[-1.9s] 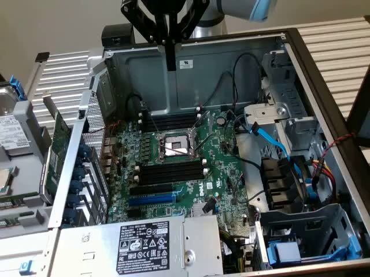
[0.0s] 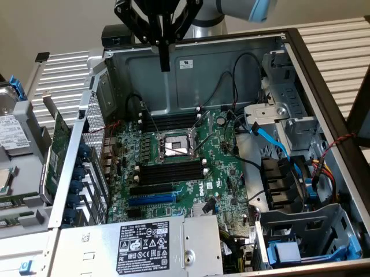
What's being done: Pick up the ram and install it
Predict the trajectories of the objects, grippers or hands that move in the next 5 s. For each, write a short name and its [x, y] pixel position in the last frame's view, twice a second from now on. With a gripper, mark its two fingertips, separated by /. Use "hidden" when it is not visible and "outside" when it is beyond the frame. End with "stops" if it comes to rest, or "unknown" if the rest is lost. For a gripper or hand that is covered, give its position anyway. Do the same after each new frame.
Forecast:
black robot gripper: [164, 71]/[168, 70] [150, 73]/[155, 72] [137, 75]/[141, 74] [124, 77]/[129, 76] [111, 79]/[115, 79] [97, 82]/[102, 81] [83, 84]/[87, 83] [68, 87]/[73, 86] [55, 89]/[60, 88] [42, 91]/[46, 91] [28, 94]/[32, 93]

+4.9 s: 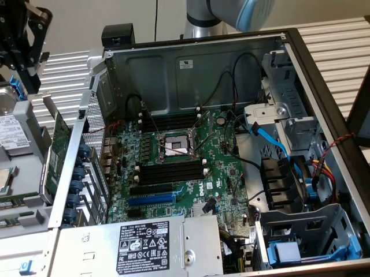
black robot gripper: [31, 93]/[35, 93] [16, 96]/[21, 95] outside outside outside outside outside outside outside outside outside

